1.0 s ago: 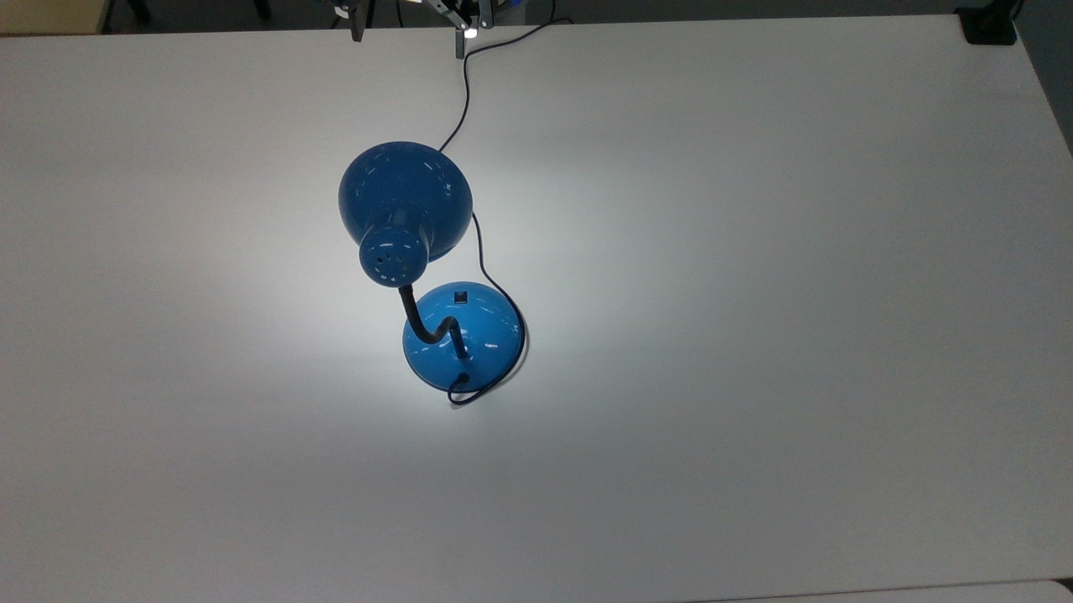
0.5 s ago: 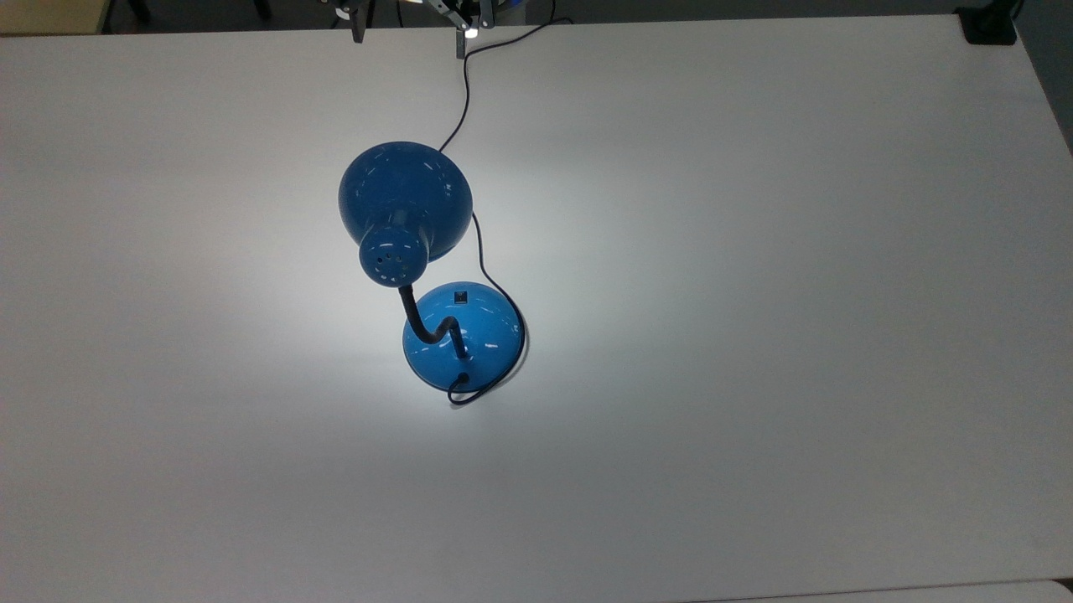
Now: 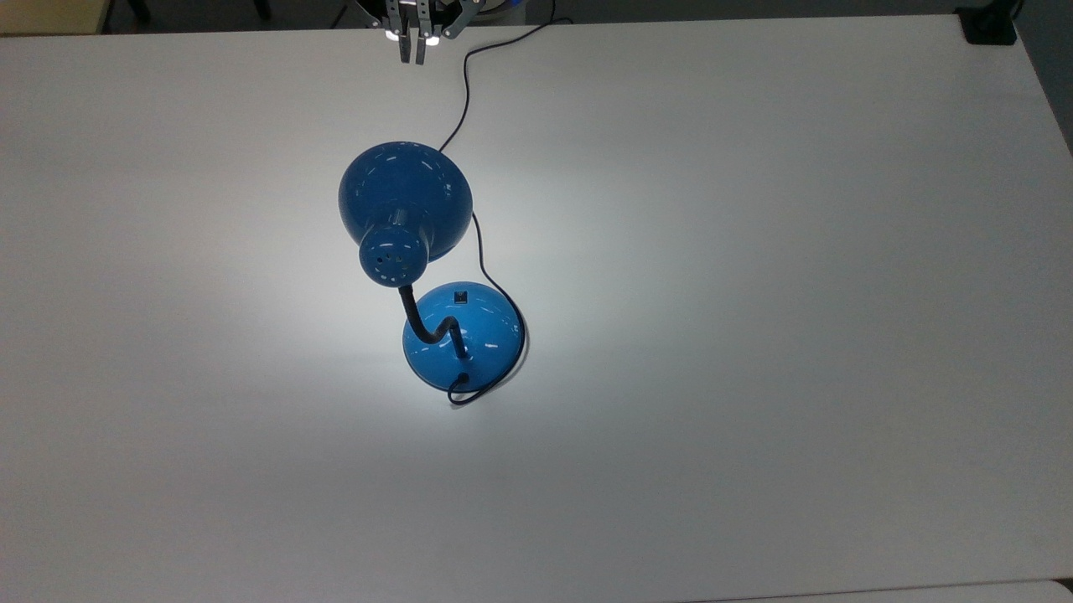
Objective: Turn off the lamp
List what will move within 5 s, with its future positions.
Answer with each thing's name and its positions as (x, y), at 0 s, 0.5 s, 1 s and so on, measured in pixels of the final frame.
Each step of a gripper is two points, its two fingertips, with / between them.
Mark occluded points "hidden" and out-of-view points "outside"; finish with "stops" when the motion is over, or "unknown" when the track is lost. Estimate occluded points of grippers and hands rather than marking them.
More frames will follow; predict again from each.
gripper: (409, 54)/(423, 56) (438, 92)/(439, 92) (469, 138)/(470, 138) (475, 199)/(476, 199) (477, 246)/(478, 246) (468, 277)/(470, 277) (465, 290)/(467, 290) (465, 290)/(466, 291) (463, 284)/(466, 284) (448, 187)/(457, 189) (430, 100)/(471, 107)

